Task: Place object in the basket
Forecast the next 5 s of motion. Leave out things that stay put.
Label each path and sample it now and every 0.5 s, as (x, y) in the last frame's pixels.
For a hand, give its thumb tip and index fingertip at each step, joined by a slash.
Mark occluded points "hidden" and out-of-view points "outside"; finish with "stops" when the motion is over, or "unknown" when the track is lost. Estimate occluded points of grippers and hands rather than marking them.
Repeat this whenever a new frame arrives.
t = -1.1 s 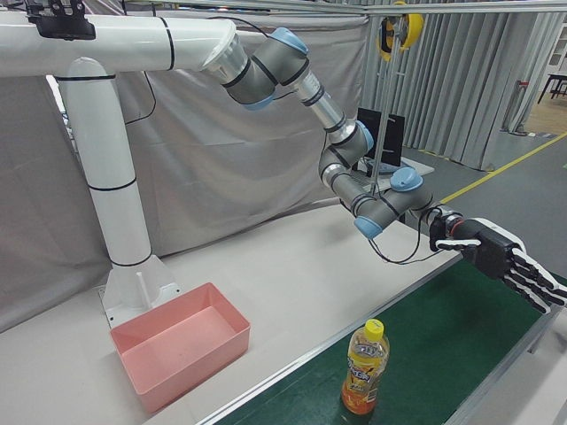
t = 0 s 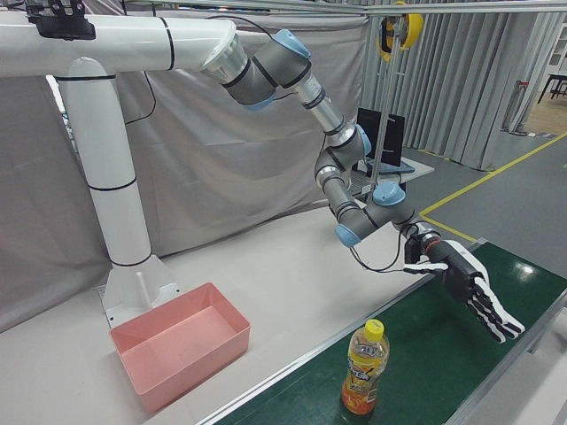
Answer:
drink bottle with yellow cap: (365, 368) (365, 368) (365, 368) (365, 368) (365, 368) (364, 368) (326, 353) (281, 336) (237, 318) (199, 317) (162, 318)
five-fingered robot hand: (405, 268)/(522, 329) (381, 285)/(494, 355) (363, 297)/(475, 377) (344, 309)/(456, 399) (332, 323)/(419, 397) (325, 340)/(370, 375) (290, 330)/(321, 359) (249, 315)/(271, 344) (209, 301)/(221, 329) (173, 300)/(178, 329) (137, 299)/(136, 330)

